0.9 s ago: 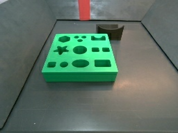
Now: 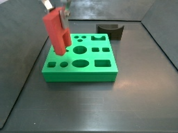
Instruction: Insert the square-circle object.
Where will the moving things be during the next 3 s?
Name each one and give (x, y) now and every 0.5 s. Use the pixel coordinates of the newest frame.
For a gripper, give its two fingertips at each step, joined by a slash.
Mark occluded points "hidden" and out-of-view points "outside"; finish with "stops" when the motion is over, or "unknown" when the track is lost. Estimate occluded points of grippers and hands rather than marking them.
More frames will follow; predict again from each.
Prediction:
red square-circle peg: (58, 31) (56, 37) (55, 41) (53, 46) (52, 50) (54, 52) (54, 56)
gripper: (66, 27)/(54, 25) (63, 35)/(55, 31) (60, 41)/(56, 34) (56, 48)/(58, 41) (52, 51)/(55, 44) (53, 53)/(57, 45) (53, 58)/(57, 51)

